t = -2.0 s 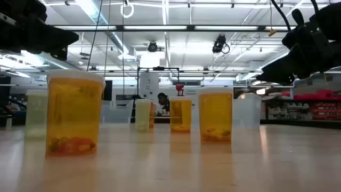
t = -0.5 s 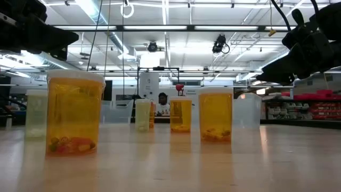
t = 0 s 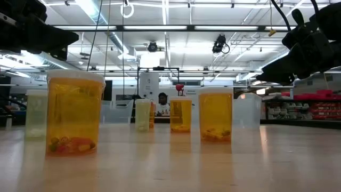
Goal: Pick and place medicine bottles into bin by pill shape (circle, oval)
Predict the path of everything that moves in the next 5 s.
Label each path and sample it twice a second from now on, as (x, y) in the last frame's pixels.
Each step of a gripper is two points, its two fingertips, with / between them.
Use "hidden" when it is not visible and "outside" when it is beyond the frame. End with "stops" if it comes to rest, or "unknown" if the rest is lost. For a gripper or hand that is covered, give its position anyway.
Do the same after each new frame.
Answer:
robot's left gripper: (77, 37)/(76, 36) (77, 35)/(76, 33) (68, 31)/(68, 30) (76, 63)/(75, 62) (93, 81)/(92, 78) (65, 73)/(58, 65) (29, 67)/(23, 55) outside outside outside outside

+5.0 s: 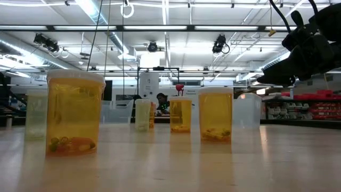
amber pill bottle: hidden hidden hidden hidden hidden hidden (12, 66) (65, 56) (109, 67) (126, 73) (118, 72)
robot's left gripper: outside outside outside outside outside outside (8, 64)/(11, 63) (60, 59)/(61, 59) (106, 69)/(107, 71) (124, 73)/(124, 76) (123, 71)/(123, 75)

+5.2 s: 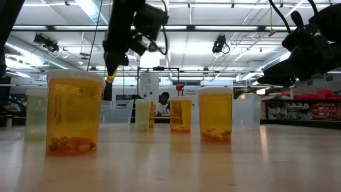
amber pill bottle: (112, 71) (112, 89) (108, 106) (102, 113) stops
robot's left gripper: (110, 71)/(110, 75) (110, 90)/(114, 92) (104, 107)/(109, 108) (98, 113)/(103, 114) (98, 111)/(107, 113) (111, 92)/(121, 93) (120, 86)/(130, 85) (121, 98)/(132, 96) (108, 96)/(119, 92) (82, 92)/(91, 87) (49, 95)/(57, 95)

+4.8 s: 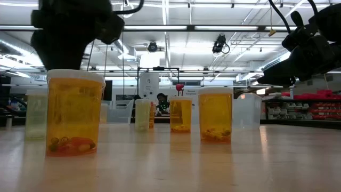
pale yellow pill bottle: (37, 115) (37, 115) (36, 115) (35, 115) (35, 115) (50, 104) (85, 83) (103, 75) (100, 73) hidden hidden
robot's left gripper: (62, 90)/(70, 87) (45, 101)/(53, 101) (46, 101)/(52, 101) (36, 101)/(41, 101) (34, 101)/(37, 101) (43, 99)/(44, 99) (84, 72)/(85, 72) (101, 69)/(103, 70) (95, 65)/(97, 67) (90, 77)/(91, 79) (82, 93)/(83, 96)

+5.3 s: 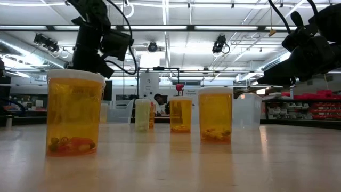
robot's left gripper: (74, 99)/(76, 102) (70, 104)/(73, 107) (69, 103)/(74, 107) (76, 100)/(81, 104) (101, 86)/(108, 87) (112, 98)/(119, 96) (127, 89)/(127, 86) (150, 81)/(135, 85) (151, 96)/(131, 101) (149, 107)/(131, 112) (145, 108)/(133, 111)

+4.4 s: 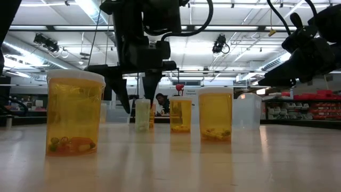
pale yellow pill bottle: hidden hidden (134, 113) (116, 104) (117, 83) (110, 84) hidden hidden hidden hidden hidden
robot's left gripper: (150, 107)/(130, 112) (146, 108)/(133, 111) (139, 108)/(129, 111) (120, 99)/(111, 101) (119, 77)/(114, 78) (109, 79)/(106, 80) (97, 89)/(94, 90) (91, 101)/(88, 102) (90, 106)/(86, 108) (100, 96)/(95, 99) (127, 87)/(124, 87)

